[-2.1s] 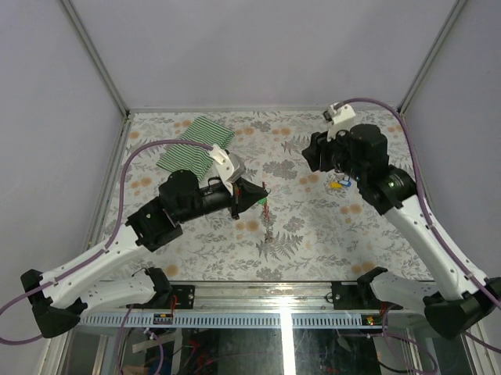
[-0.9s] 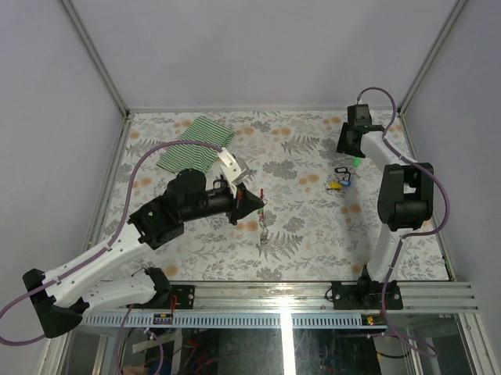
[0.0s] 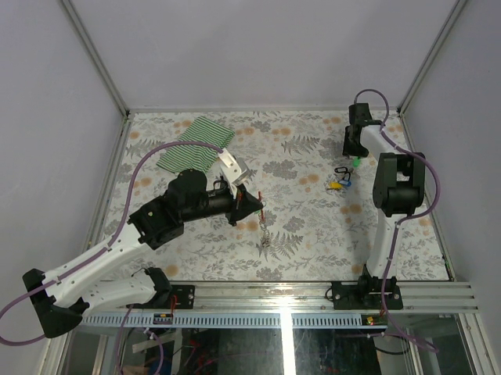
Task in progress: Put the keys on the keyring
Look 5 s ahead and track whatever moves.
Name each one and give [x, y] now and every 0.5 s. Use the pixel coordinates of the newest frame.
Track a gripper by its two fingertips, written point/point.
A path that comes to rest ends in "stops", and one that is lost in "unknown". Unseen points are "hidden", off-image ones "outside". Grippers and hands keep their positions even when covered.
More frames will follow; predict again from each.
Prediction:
robot's right gripper: [350, 157]/[359, 158] [351, 158]/[359, 158] [352, 159]/[358, 159] [354, 160]/[355, 160] [356, 156]/[356, 156] [357, 143]/[366, 143] [357, 149]/[371, 151] [354, 155]/[366, 157] [353, 158]/[363, 160] stops

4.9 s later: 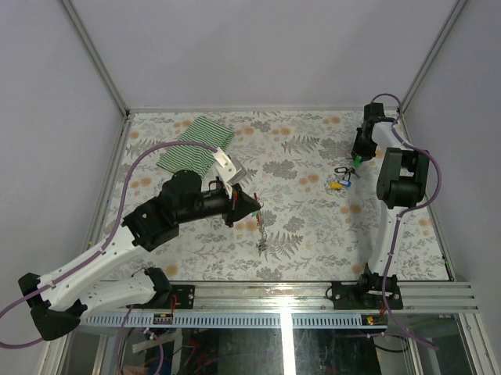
metal keyring holder with red handle: [260, 219] [260, 219] [261, 216] [251, 212] stops
key with green tag: [356, 165] [355, 166] [338, 166] [289, 205] [300, 218] [305, 219] stops
robot's left gripper: [261, 206]/[261, 206] [261, 205]/[261, 205] [263, 203]/[263, 203] [252, 198]/[252, 198] stops
robot's right gripper: [356, 160]/[361, 161] [355, 161]/[360, 163] [338, 162]/[343, 163] [286, 201]/[291, 200] [297, 214]/[303, 212] [307, 213]/[319, 209] [302, 210]/[311, 208] [303, 211]/[309, 210] [304, 212]/[308, 211] stops

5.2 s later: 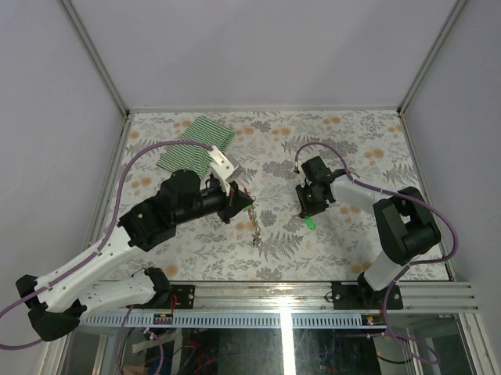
metal keyring holder with red handle: [253, 214] [254, 215] [254, 215] [254, 215] [254, 214] [258, 207] [265, 206] [269, 210] [272, 214] [272, 213] [267, 205]
key with green tag: [308, 221] [308, 221] [308, 221] [308, 221] [304, 210] [299, 191] [288, 188] [290, 192] [292, 196] [292, 199] [288, 198]
robot's left gripper: [253, 200]/[253, 200] [254, 200]/[254, 200] [254, 200]/[254, 200] [254, 201]/[254, 201] [254, 200]/[254, 200] [259, 191]/[259, 191] [266, 185]/[266, 185] [272, 188]/[272, 188] [276, 194]/[276, 194] [274, 190]/[274, 190] [271, 187]/[272, 187]
robot's right gripper: [304, 216]/[309, 215] [305, 215]/[308, 214] [305, 215]/[307, 214] [306, 215]/[306, 215] [303, 204]/[303, 204] [299, 184]/[299, 184] [291, 179]/[291, 179] [289, 182]/[289, 182] [292, 186]/[292, 186] [297, 192]/[297, 192] [292, 194]/[292, 194]

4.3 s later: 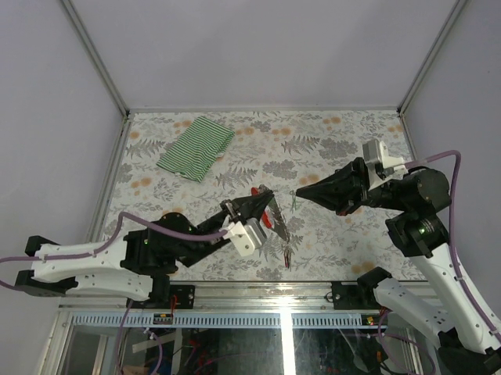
metal keyring holder with red handle: [273, 216] [269, 208] [264, 200] [267, 207] [266, 201] [271, 203] [270, 205] [266, 206] [268, 205] stops
key with green tag: [294, 199] [289, 199] [285, 198] [282, 196] [279, 197] [279, 196] [279, 196] [277, 195] [280, 197] [278, 194] [275, 190]
robot's left gripper: [275, 194]/[275, 194] [271, 187]/[271, 187] [273, 188]/[273, 188] [277, 191]/[277, 191] [277, 191]/[277, 191] [277, 191]/[277, 191] [276, 191]/[276, 191] [276, 191]/[277, 191] [278, 193]/[278, 193] [258, 177]/[258, 177] [265, 176]/[265, 176]
robot's right gripper: [296, 191]/[296, 191] [295, 193]/[295, 193] [287, 193]/[287, 193] [283, 187]/[283, 187] [281, 188]/[281, 188] [283, 186]/[283, 186] [282, 186]/[282, 186] [281, 185]/[281, 185] [281, 188]/[282, 183] [294, 194]/[297, 175] [284, 192]/[288, 171]

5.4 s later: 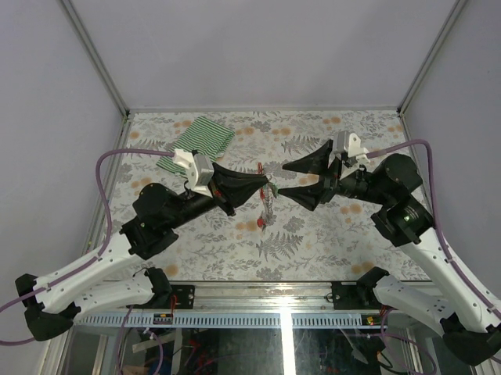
metal keyring holder with red handle: [265, 196] [266, 196] [267, 197] [269, 199] [271, 203] [276, 211] [276, 211] [279, 210] [286, 209] [285, 213] [281, 223]
key with green tag: [273, 188] [273, 188] [272, 187] [273, 188] [280, 195] [282, 204] [282, 205] [286, 204] [293, 206] [293, 212] [287, 219]
robot's left gripper: [268, 177]/[268, 177] [268, 177]/[268, 177] [269, 177]/[269, 178] [269, 178]/[269, 178] [274, 186]/[274, 186] [276, 193]/[276, 193] [277, 194]/[277, 194] [277, 192]/[278, 197] [276, 191]/[278, 203] [275, 199]/[277, 210] [280, 212]/[280, 221]
robot's right gripper: [279, 189]/[283, 166] [275, 190]/[279, 168] [274, 187]/[276, 173] [275, 183]/[277, 176] [285, 189]/[288, 176] [280, 197]/[280, 187] [278, 197]/[278, 192] [280, 194]/[280, 194] [290, 192]/[290, 192] [287, 208]/[287, 208] [282, 216]/[282, 216]

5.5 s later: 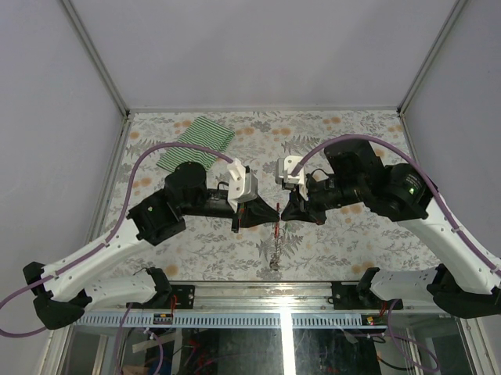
metal keyring holder with red handle: [276, 233] [273, 223] [265, 207] [263, 199] [261, 199] [261, 199] [261, 199] stops
key with green tag: [283, 225] [278, 216] [270, 201] [267, 191] [266, 191] [266, 191] [263, 192] [264, 191] [265, 190] [266, 191] [266, 194]
robot's left gripper: [281, 218]/[281, 219] [277, 210]/[277, 210] [266, 187]/[266, 188] [263, 179]/[263, 179] [262, 180]/[262, 180] [262, 180]/[263, 180] [263, 180]/[263, 180] [263, 180]/[263, 180] [262, 180]/[262, 180] [262, 183]/[262, 183] [263, 185]/[263, 185]
robot's right gripper: [282, 216]/[282, 216] [280, 207]/[282, 196] [275, 182]/[283, 173] [265, 180]/[273, 175] [268, 178]/[270, 177] [262, 179]/[268, 175] [263, 180]/[264, 179] [264, 179]/[265, 179] [269, 177]/[269, 177] [269, 179]/[269, 179] [266, 184]/[267, 183]

